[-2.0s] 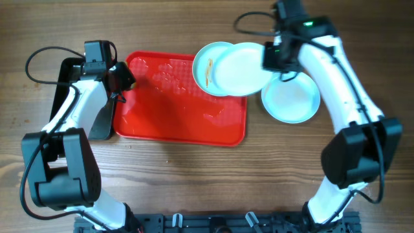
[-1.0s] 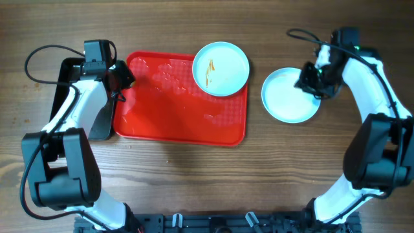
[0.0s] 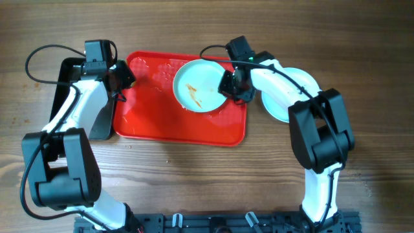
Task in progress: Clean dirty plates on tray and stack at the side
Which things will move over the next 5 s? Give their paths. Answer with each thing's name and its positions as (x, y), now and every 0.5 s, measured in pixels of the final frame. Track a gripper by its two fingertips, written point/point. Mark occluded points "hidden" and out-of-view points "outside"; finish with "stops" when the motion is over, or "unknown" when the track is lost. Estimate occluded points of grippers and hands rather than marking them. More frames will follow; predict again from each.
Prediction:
sauce-stained light blue plate: (201, 85) (189, 85) (186, 87) (184, 87) (182, 88) (180, 88) (180, 88) (179, 89) (177, 94) (180, 89) (176, 88)
green and yellow sponge: (128, 80) (128, 80) (128, 80) (128, 80) (134, 79) (158, 72) (171, 73) (179, 84) (163, 101) (184, 94) (170, 84)
robot's left gripper: (125, 77)/(125, 77) (125, 77)/(125, 77) (125, 77)/(125, 77) (125, 77)/(125, 77) (127, 77)/(127, 77) (162, 75)/(162, 75) (168, 72)/(168, 72) (181, 82)/(181, 82) (161, 104)/(161, 104) (189, 93)/(189, 93) (165, 80)/(165, 80)
robot's right gripper: (226, 96)/(226, 96) (203, 72)/(220, 68) (203, 75)/(208, 73) (207, 93)/(211, 94) (206, 90)/(207, 90) stops

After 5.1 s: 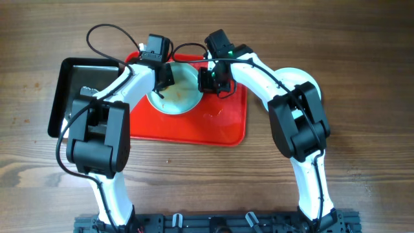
sauce-stained light blue plate: (175, 88) (181, 96) (179, 89) (179, 88) (178, 87) (177, 87) (176, 90) (179, 88) (193, 72) (207, 56) (207, 59)
green and yellow sponge: (166, 82) (175, 102) (189, 88) (185, 88) (180, 88) (175, 85) (168, 80) (147, 75) (144, 76) (140, 77) (138, 77)
robot's left gripper: (158, 81)/(158, 81) (179, 104)/(179, 104) (192, 88)/(192, 88) (153, 95)/(153, 95) (186, 99)/(186, 99) (153, 92)/(153, 92) (178, 77)/(178, 77) (138, 75)/(139, 75) stops
robot's right gripper: (202, 91)/(202, 91) (206, 91)/(206, 91) (205, 90)/(206, 90) (200, 92)/(201, 92) (204, 91)/(205, 91) (203, 91)/(204, 91) (203, 91)/(203, 91) (199, 88)/(202, 89) (224, 72)/(224, 72) (228, 66)/(229, 66) (230, 54)/(230, 54)

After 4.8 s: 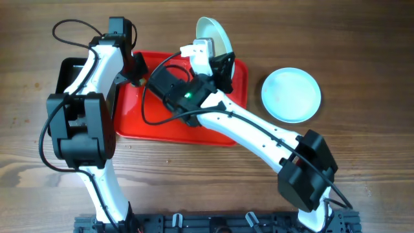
sauce-stained light blue plate: (215, 47) (195, 79) (179, 105) (176, 107) (177, 89) (184, 80) (184, 80) (182, 76) (183, 78) (189, 85) (200, 82)
green and yellow sponge: (138, 77) (138, 77) (139, 77) (140, 76) (148, 76) (167, 76) (172, 80) (164, 65) (153, 65) (147, 73) (147, 73)
robot's left gripper: (137, 76)/(137, 76) (137, 77)/(137, 76) (137, 76)/(137, 76) (139, 75)/(139, 75) (147, 78)/(147, 78) (176, 74)/(176, 74) (174, 80)/(174, 80) (157, 68)/(157, 68) (140, 56)/(140, 56) (143, 71)/(145, 71) (144, 70)/(144, 70)
robot's right gripper: (232, 54)/(232, 54) (215, 71)/(215, 71) (195, 93)/(210, 94) (191, 94)/(198, 92) (211, 85)/(211, 85) (212, 84)/(212, 84) (212, 84)/(212, 84) (206, 85)/(206, 85) (207, 83)/(213, 85) (203, 91)/(203, 91) (238, 73)/(239, 73)

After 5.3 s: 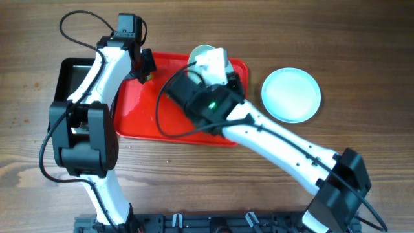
sauce-stained light blue plate: (210, 70) (217, 86) (260, 81) (279, 90) (290, 95) stops
green and yellow sponge: (147, 73) (147, 73) (133, 75) (108, 80) (92, 87) (93, 91) stops
robot's left gripper: (144, 70)/(144, 70) (144, 70)/(144, 70) (144, 69)/(144, 68) (98, 67)/(98, 67) (76, 95)/(101, 80) (60, 73)/(90, 52) (61, 73)/(91, 52) (62, 74)/(91, 52) (62, 74)/(91, 52) (62, 74)/(91, 52) (57, 76)/(88, 54)
robot's right gripper: (234, 74)/(234, 74) (241, 78)/(241, 78) (319, 92)/(319, 92) (297, 92)/(325, 106) (266, 81)/(295, 88) (273, 68)/(305, 74) (316, 95)/(357, 96) (303, 105)/(337, 106) (295, 118)/(326, 117) stops

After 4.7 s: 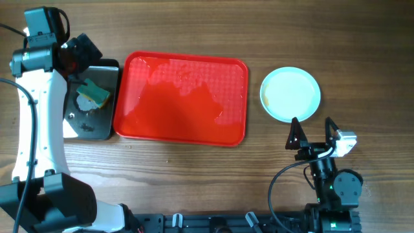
robot's left gripper: (62, 74)/(91, 52) (65, 87)/(93, 66) (87, 123)/(118, 113) (96, 126)/(130, 121) stops

